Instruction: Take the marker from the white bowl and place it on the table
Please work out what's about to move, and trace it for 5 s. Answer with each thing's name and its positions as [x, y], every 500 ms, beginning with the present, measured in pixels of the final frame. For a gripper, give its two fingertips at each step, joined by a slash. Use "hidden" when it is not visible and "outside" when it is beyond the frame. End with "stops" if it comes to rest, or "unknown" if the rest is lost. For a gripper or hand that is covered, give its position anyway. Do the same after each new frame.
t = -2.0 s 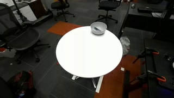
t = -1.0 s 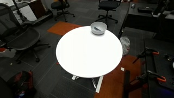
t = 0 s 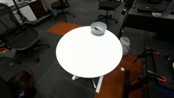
teal marker: [98, 29] [98, 29] [98, 29] [98, 29] [98, 29] [98, 29] [98, 29] [98, 30] [98, 30] [98, 28] [99, 24]
gripper: [127, 10]/[123, 14] [117, 11]/[111, 15] [110, 16]/[105, 20] [107, 19]/[101, 23] [103, 22]/[98, 26] [102, 25]/[96, 28] [101, 26]/[96, 29] [101, 28]/[96, 31] [99, 30]/[97, 31] [98, 29]/[97, 30] [98, 23]/[97, 24]

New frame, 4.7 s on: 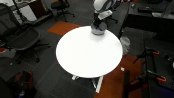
teal marker: [98, 28] [99, 22] [100, 20] [103, 23] [105, 29] [107, 35] [106, 40] [106, 45] [106, 48] stops
gripper: [98, 28]/[97, 28] [98, 21]/[97, 22] [99, 18]/[98, 19] [101, 22]/[100, 23] [104, 29]/[103, 30] [104, 34]/[104, 36] [105, 40]/[104, 42] [105, 44]/[105, 46] [105, 42]/[104, 48] [104, 37]/[104, 45] [105, 31]/[105, 39]

